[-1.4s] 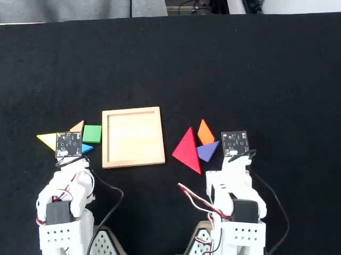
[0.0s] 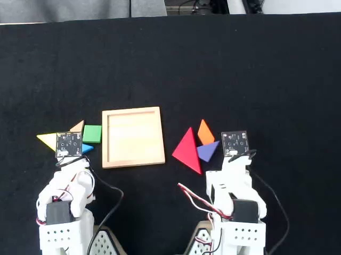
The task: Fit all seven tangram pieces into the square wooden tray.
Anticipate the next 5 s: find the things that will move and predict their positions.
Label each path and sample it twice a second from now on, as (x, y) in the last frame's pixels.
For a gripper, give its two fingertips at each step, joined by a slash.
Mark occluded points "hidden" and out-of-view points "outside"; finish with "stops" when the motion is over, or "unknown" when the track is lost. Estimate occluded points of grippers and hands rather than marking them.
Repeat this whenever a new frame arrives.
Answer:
left gripper: (71, 146)/(76, 146) (71, 144)/(76, 145) (71, 143)/(77, 144) (71, 142)/(78, 143) (73, 142)/(79, 143) (75, 142)/(81, 143) (73, 138)/(78, 140) (46, 115)/(51, 119) (34, 110)/(39, 114) (41, 114)/(47, 117) (39, 126)/(46, 128)
right gripper: (230, 143)/(235, 143) (226, 140)/(231, 140) (222, 137)/(228, 137) (218, 133)/(223, 134) (210, 130)/(216, 131) (203, 128)/(209, 127) (197, 125)/(203, 124) stops

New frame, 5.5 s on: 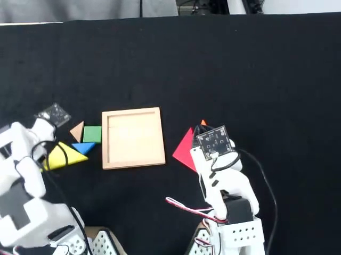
yellow large triangle: (63, 157) (64, 162) (64, 162) (64, 162) (64, 162) (64, 162) (64, 162) (64, 162) (63, 161) (79, 156) (106, 149)
left gripper: (37, 158)/(44, 163) (36, 158)/(43, 162) (53, 157)/(72, 178) (55, 153)/(69, 178) (55, 150)/(68, 174) (56, 151)/(69, 170) (61, 150)/(72, 172) (61, 150)/(72, 171) (62, 149)/(72, 170) (77, 145)/(86, 166) (103, 137)/(109, 159)
right gripper: (197, 125)/(203, 124) (197, 125)/(203, 124) (197, 126)/(203, 126) (197, 126)/(203, 126) (197, 126)/(203, 126) (197, 126)/(203, 126) (197, 126)/(203, 126) (197, 126)/(203, 126) (197, 126)/(203, 126) (202, 126)/(208, 125) (211, 125)/(216, 125)

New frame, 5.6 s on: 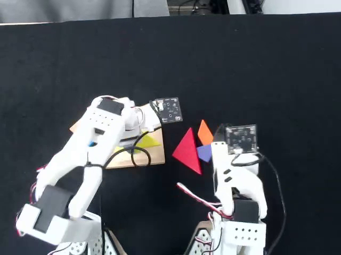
yellow large triangle: (137, 140) (136, 145) (134, 150) (133, 152) stops
left gripper: (133, 128)/(137, 151) (132, 129)/(138, 151) (131, 131)/(138, 152) (125, 123)/(137, 142) (119, 117)/(134, 135) (117, 112)/(134, 130) (100, 106)/(126, 118) (72, 122)/(111, 122) (66, 139)/(107, 132) (66, 141)/(89, 139) (66, 142)/(76, 143)

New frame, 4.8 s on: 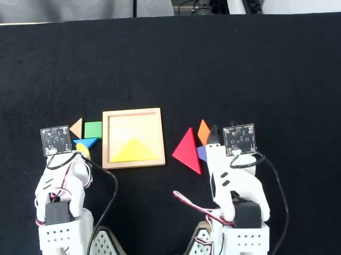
red large triangle: (188, 152) (188, 152) (188, 152) (188, 152) hidden hidden hidden (184, 155) (182, 155) (179, 156) (178, 156)
purple medium triangle: (208, 150) (208, 150) hidden hidden hidden hidden hidden hidden hidden hidden (214, 154)
right gripper: (215, 125)/(232, 122) (211, 116)/(225, 112) (192, 131)/(210, 124) (179, 149)/(200, 139) (176, 154)/(199, 143) (177, 157)/(199, 147) (177, 158)/(197, 148) (177, 159)/(194, 148) (174, 160)/(191, 147) (175, 164)/(191, 151) (175, 168)/(191, 154)

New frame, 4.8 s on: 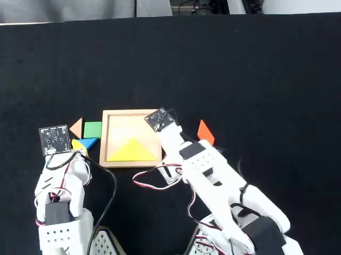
red large triangle: (178, 156) (178, 156) (178, 156) (177, 155) (176, 152) (179, 141) (180, 139) (180, 139) hidden hidden hidden
right gripper: (175, 168)/(191, 154) (180, 167)/(196, 153) (187, 170)/(202, 155) (185, 171)/(198, 158) (186, 164)/(199, 151) (196, 149)/(207, 138) (200, 135)/(213, 124) (191, 135)/(202, 120) (182, 153)/(188, 131) (179, 152)/(186, 131) (177, 151)/(186, 131)

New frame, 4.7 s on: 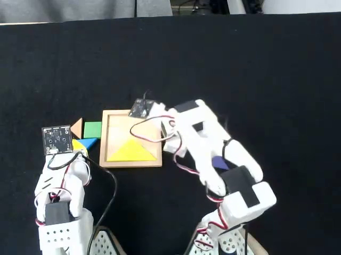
red large triangle: hidden hidden hidden hidden (179, 142) (179, 142) (180, 142) hidden hidden hidden (132, 132)
left gripper: (65, 141)/(74, 139) (65, 141)/(74, 139) (65, 141)/(74, 139) (65, 141)/(74, 139) (65, 141)/(74, 139) (65, 141)/(74, 139) (65, 141)/(74, 139) (65, 141)/(74, 139) (65, 141)/(74, 139) (41, 156)/(48, 153) (22, 167)/(28, 164)
right gripper: (178, 151)/(186, 131) (176, 151)/(186, 131) (174, 150)/(185, 131) (173, 151)/(185, 132) (173, 151)/(184, 133) (174, 153)/(184, 134) (177, 155)/(185, 134) (180, 152)/(188, 132) (179, 147)/(186, 127) (160, 143)/(156, 125) (141, 141)/(127, 125)

